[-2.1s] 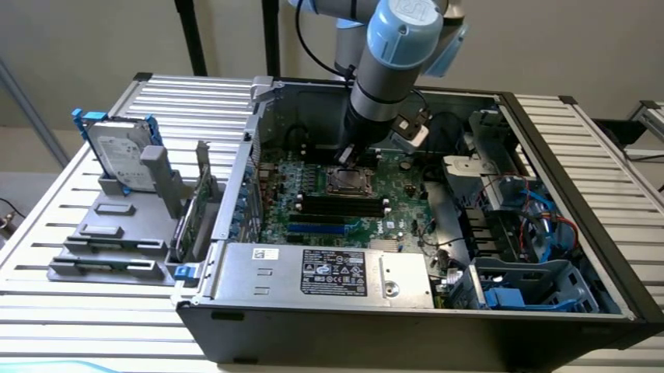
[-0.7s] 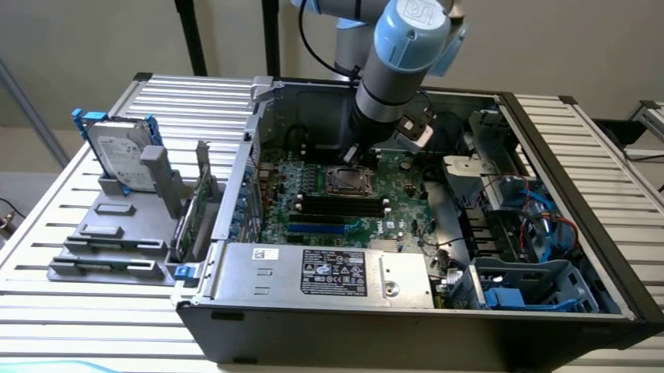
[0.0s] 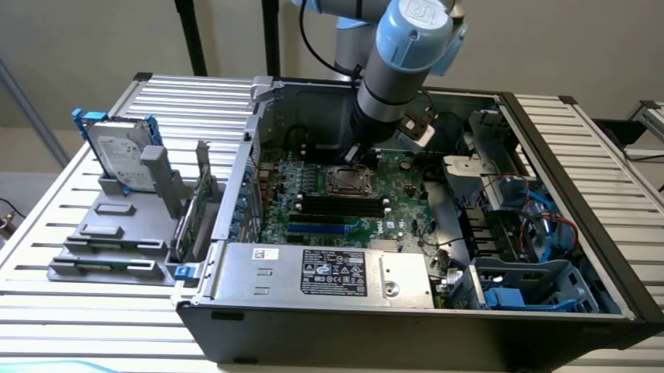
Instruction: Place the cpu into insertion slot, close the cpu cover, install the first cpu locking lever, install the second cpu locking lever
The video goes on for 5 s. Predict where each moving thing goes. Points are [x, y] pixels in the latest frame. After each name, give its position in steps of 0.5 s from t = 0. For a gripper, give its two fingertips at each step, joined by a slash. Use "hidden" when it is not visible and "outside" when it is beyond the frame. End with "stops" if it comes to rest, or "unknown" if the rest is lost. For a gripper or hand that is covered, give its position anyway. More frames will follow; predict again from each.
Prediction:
gripper: [354, 165]/[354, 165] [350, 160]/[350, 160] [342, 156]/[342, 156] [337, 155]/[337, 155] [337, 156]/[337, 156] [337, 157]/[337, 156] [338, 158]/[338, 158] [341, 160]/[341, 159] [344, 161]/[344, 161] stops

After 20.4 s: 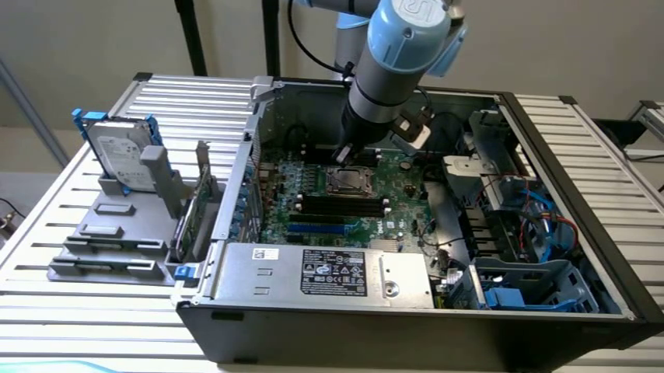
gripper: [347, 163]/[347, 163] [347, 164]/[347, 163] [348, 165]/[348, 165] [347, 168]/[348, 168] [346, 171]/[346, 171] [344, 172]/[344, 172] [342, 173]/[342, 172] [340, 173]/[340, 173] [337, 175]/[337, 175] [336, 178]/[336, 178] [332, 180]/[332, 180]

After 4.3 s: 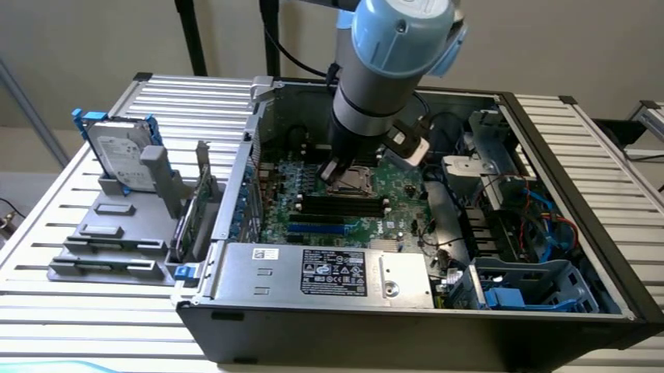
gripper: [336, 177]/[336, 176] [334, 179]/[334, 179] [329, 182]/[329, 181] [325, 184]/[325, 183] [323, 186]/[323, 186] [322, 188]/[322, 188] stops

